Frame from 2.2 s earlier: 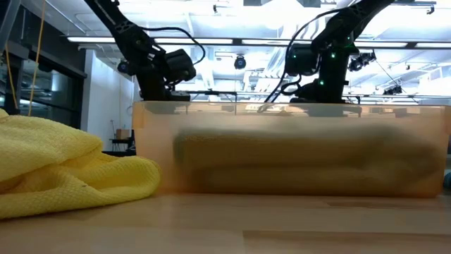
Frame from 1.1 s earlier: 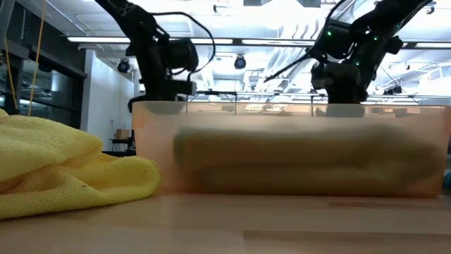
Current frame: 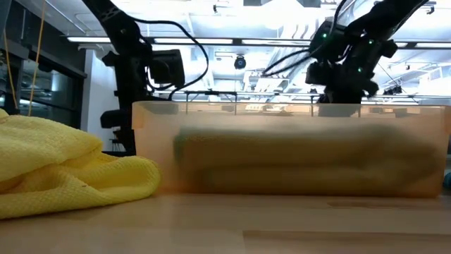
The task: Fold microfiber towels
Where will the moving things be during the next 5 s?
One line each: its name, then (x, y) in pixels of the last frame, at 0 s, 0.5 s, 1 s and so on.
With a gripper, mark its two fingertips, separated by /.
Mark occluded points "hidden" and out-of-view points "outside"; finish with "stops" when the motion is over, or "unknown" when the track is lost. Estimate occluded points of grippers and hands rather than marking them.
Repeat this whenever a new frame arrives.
robot's left gripper: (141, 169)/(135, 171) (140, 169)/(134, 172) (143, 168)/(137, 171) (133, 159)/(133, 159) (145, 136)/(145, 136) (156, 149)/(156, 149) (138, 138)/(138, 138) (156, 134)/(156, 134) (142, 147)/(142, 147) (163, 119)/(163, 119) (153, 153)/(153, 153)
robot's right gripper: (324, 132)/(319, 134) (328, 164)/(320, 161) (327, 169)/(325, 168) (342, 163)/(342, 163) (330, 136)/(330, 136) (324, 138)/(324, 138) (341, 131)/(341, 131) (329, 139)/(329, 139) (343, 142)/(343, 142) (333, 128)/(333, 128) (333, 140)/(333, 140)

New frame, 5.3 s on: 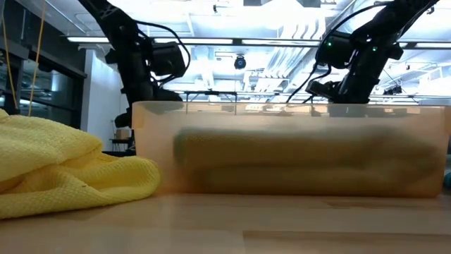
yellow microfiber towel: hidden hidden hidden hidden hidden hidden hidden hidden hidden (275, 141) (257, 143)
robot's left gripper: (156, 153)/(156, 153) (149, 152)/(154, 152) (172, 112)/(180, 106) (174, 136)/(182, 131) (159, 160)/(167, 159) (161, 163)/(168, 164) (168, 152)/(173, 153) (175, 136)/(179, 136) (176, 165)/(176, 165) (182, 165)/(182, 165) (188, 162)/(188, 162)
robot's right gripper: (331, 140)/(332, 140) (310, 128)/(325, 136) (307, 121)/(320, 134) (323, 137)/(335, 145) (318, 160)/(331, 166) (316, 163)/(321, 165) (337, 163)/(337, 163) (351, 145)/(351, 145) (339, 131)/(339, 131) (297, 99)/(297, 99) (255, 113)/(255, 113)

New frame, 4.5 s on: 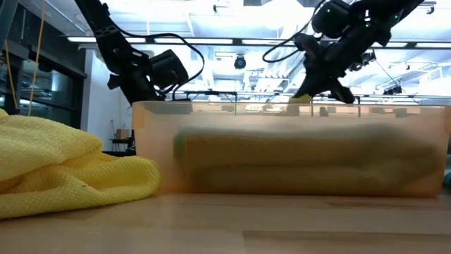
yellow microfiber towel: (275, 141) (257, 143) hidden hidden hidden hidden hidden hidden (247, 143) hidden hidden
robot's left gripper: (182, 165)/(182, 165) (188, 162)/(188, 162) (189, 161)/(189, 161) (191, 159)/(191, 159) (194, 157)/(194, 157) (194, 157)/(194, 157) (189, 147)/(189, 147) (211, 113)/(211, 113) (225, 147)/(225, 147) (205, 164)/(205, 164) (202, 162)/(202, 162)
robot's right gripper: (297, 99)/(297, 99) (255, 113)/(255, 113) (233, 126)/(233, 126) (228, 121)/(228, 121) (222, 123)/(222, 123) (210, 99)/(215, 111) (221, 85)/(228, 104) (262, 117)/(271, 128) (252, 140)/(263, 149) (262, 150)/(273, 156) (280, 137)/(291, 143)

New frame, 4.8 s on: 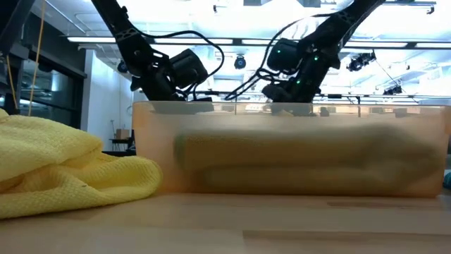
yellow microfiber towel: hidden hidden hidden hidden hidden hidden hidden hidden (259, 99) (178, 73) (127, 77)
robot's left gripper: (203, 162)/(203, 162) (202, 162)/(202, 162) (198, 146)/(198, 146) (194, 104)/(194, 104) (172, 131)/(172, 131) (169, 156)/(169, 156) (182, 169)/(182, 169) (171, 132)/(171, 132) (173, 102)/(173, 102) (172, 83)/(172, 83) (161, 59)/(161, 59)
robot's right gripper: (270, 137)/(281, 143) (283, 144)/(294, 154) (289, 147)/(298, 156) (283, 122)/(291, 132) (258, 125)/(268, 138) (252, 148)/(266, 164) (237, 148)/(249, 164) (273, 136)/(273, 137) (274, 62)/(274, 63) (212, 29)/(212, 29) (142, 17)/(142, 17)

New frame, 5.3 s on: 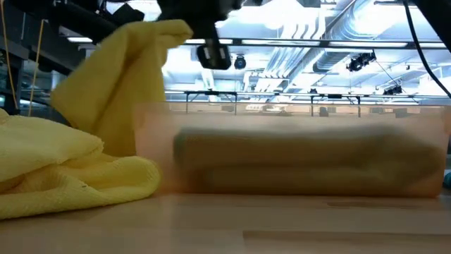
yellow microfiber towel: (121, 88) (164, 84) (190, 84) (231, 89) (314, 97) (321, 104) (327, 107) (330, 107) (331, 107) (326, 109) (326, 111)
robot's left gripper: (160, 60)/(160, 60) (157, 66)/(157, 66) (157, 67)/(157, 67) (159, 62)/(159, 62) (159, 61)/(159, 61) (159, 61)/(159, 61) (159, 61)/(159, 61) (160, 58)/(160, 58) (165, 51)/(165, 51) (176, 41)/(176, 41) (177, 40)/(177, 40)
robot's right gripper: (162, 31)/(162, 31) (241, 40)/(241, 40) (255, 44)/(255, 44) (284, 63)/(284, 63) (374, 79)/(374, 79) (362, 84)/(380, 83) (389, 46)/(415, 44) outside (409, 68)/(409, 68) (354, 124)/(354, 124) (397, 83)/(397, 83)

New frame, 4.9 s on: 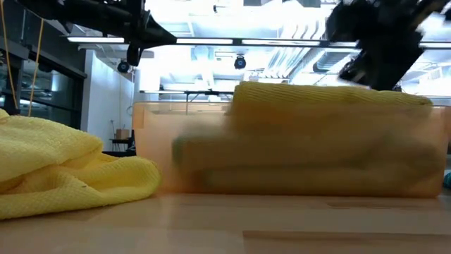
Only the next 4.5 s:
blue microfiber towel: (448, 178) (448, 178) (448, 178) (420, 147) (377, 114) (259, 111) (233, 128) (231, 128) hidden hidden
robot's left gripper: (177, 41)/(177, 41) (178, 39)/(178, 39) (178, 39)/(178, 39) (178, 38)/(178, 38) (179, 21)/(179, 21) (175, 49)/(175, 48) (179, 119)/(182, 116) (189, 159)/(195, 158) (189, 165)/(192, 164) (191, 122)/(191, 122)
robot's right gripper: (377, 102)/(377, 102) outside (430, 120)/(450, 138) (441, 133)/(447, 135) (356, 57)/(356, 57) (264, 53)/(264, 53) (232, 79)/(232, 79) (234, 78)/(234, 78) (234, 77)/(234, 77) (284, 107)/(285, 108)

